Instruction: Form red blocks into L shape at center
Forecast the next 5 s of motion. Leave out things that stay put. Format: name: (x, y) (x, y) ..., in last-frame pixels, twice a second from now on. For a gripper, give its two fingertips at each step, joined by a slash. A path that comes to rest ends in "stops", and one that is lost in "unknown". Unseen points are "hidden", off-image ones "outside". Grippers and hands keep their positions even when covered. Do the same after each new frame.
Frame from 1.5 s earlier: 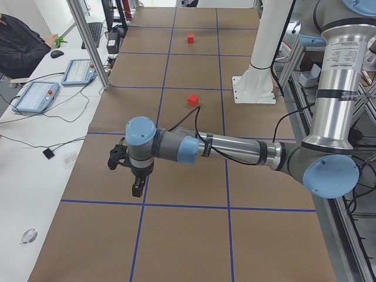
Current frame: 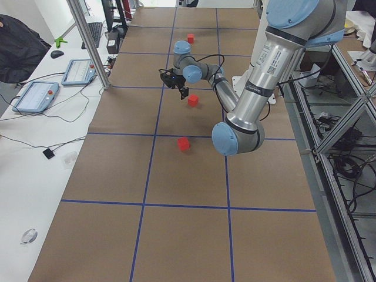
red cube: (193, 100) (193, 100) (193, 100) (193, 100) (193, 100) (193, 100) (191, 99) (187, 93) (182, 87) (176, 83) (170, 83)
robot's left gripper: (183, 99)/(175, 90) (195, 97)/(186, 89) (199, 99)/(190, 92) (197, 99)/(188, 92) (196, 100)/(187, 93) (198, 101)/(189, 95) (198, 102)/(190, 96) (193, 94)/(187, 89) (184, 90)/(182, 85) (178, 84)/(177, 79) (171, 86)/(172, 81)

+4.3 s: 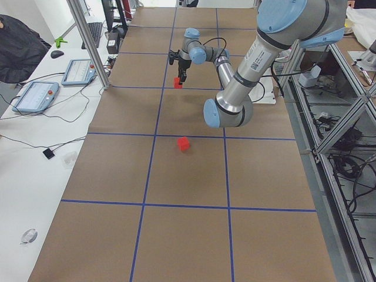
red cube: (178, 83) (171, 83) stops
robot's left gripper: (180, 85)/(179, 80) (173, 85)/(174, 81) (170, 86)/(171, 81) (170, 85)/(171, 80) (170, 85)/(171, 81) (171, 85)/(172, 81) (171, 85)/(172, 81) (172, 84)/(173, 80) (172, 85)/(173, 80) (172, 86)/(173, 81) (172, 84)/(174, 76)

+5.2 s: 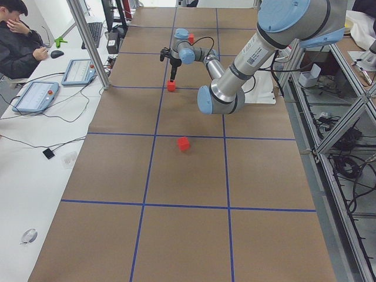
red cube: (190, 39) (190, 39) (190, 39) (190, 39) (190, 39) (190, 39) (190, 39) (190, 39) (189, 39) (182, 38) (178, 41)
robot's left gripper: (171, 81)/(172, 73) (165, 76)/(167, 66) (157, 79)/(158, 68) (149, 85)/(149, 74) (147, 96)/(148, 85) (144, 100)/(145, 88) (143, 101)/(144, 89) (143, 102)/(144, 90) (142, 102)/(143, 90) (141, 103)/(142, 91) (133, 112)/(135, 100)
robot's right gripper: (180, 5)/(181, 1) (177, 3)/outside (181, 9)/(180, 5) (187, 20)/(188, 17) (192, 30)/(193, 25) (192, 37)/(192, 32) (191, 40)/(191, 35) (190, 41)/(190, 36) (189, 40)/(189, 37) (183, 38)/(183, 35) (177, 43)/(176, 40)

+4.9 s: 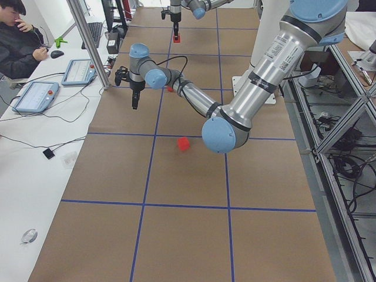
red cube: (177, 38) (181, 52) (185, 65) (187, 76) (185, 79) (184, 81) (183, 81) (181, 81) stops
robot's left gripper: (135, 109)/(137, 97) (131, 126)/(135, 113) (131, 136)/(135, 122) stops
robot's right gripper: (176, 41)/(176, 38) (182, 53)/(180, 49) (189, 68)/(188, 64) (186, 80)/(186, 76) (183, 84)/(184, 80) (183, 84)/(183, 79) (181, 84)/(182, 79) stops

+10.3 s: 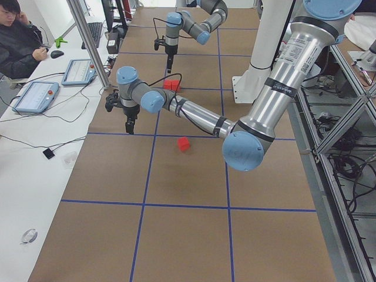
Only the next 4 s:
robot's left gripper: (132, 133)/(135, 120) (147, 132)/(148, 118) (172, 135)/(169, 123) (178, 142)/(175, 130) (181, 144)/(177, 132) (184, 145)/(180, 133) (184, 147)/(180, 136) (183, 148)/(180, 137) (182, 145)/(180, 139)
robot's right gripper: (169, 73)/(170, 65) (162, 58)/(164, 51) (161, 49)/(162, 42) stops

